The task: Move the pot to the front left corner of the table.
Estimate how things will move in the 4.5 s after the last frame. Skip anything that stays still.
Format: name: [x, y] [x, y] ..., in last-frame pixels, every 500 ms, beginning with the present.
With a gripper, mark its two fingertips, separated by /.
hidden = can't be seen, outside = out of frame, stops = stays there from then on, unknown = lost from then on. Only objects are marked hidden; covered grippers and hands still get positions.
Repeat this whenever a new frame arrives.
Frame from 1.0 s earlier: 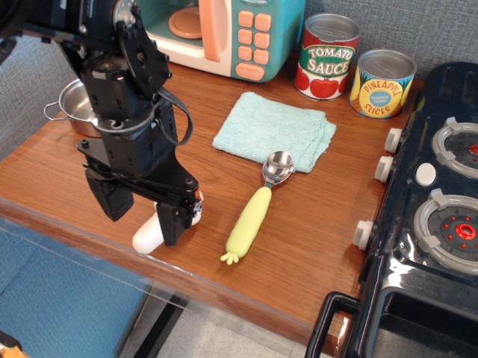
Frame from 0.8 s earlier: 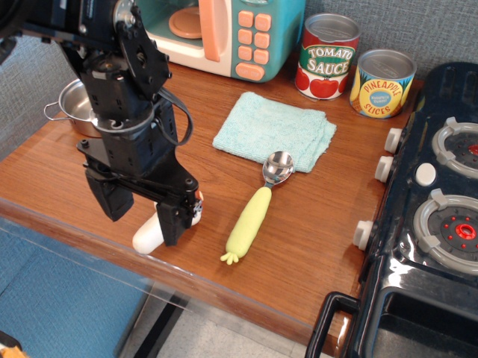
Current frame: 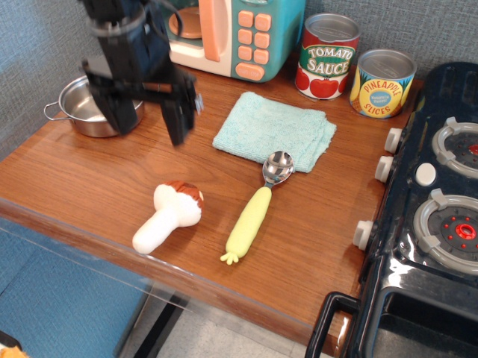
small steel pot: [102, 104] [102, 104] [102, 104] [102, 100] [93, 97] [69, 109] [51, 151] [52, 159] [57, 163] [57, 163]
black robot gripper: [125, 133]/[178, 144] [134, 101]/[181, 108] [122, 113]/[167, 118] [132, 106]/[153, 109] [130, 99]/[138, 100] [109, 108]/[117, 108] [94, 153]/[102, 155] [95, 164]/[108, 166] [78, 154]/[123, 154] [80, 141]/[132, 148]

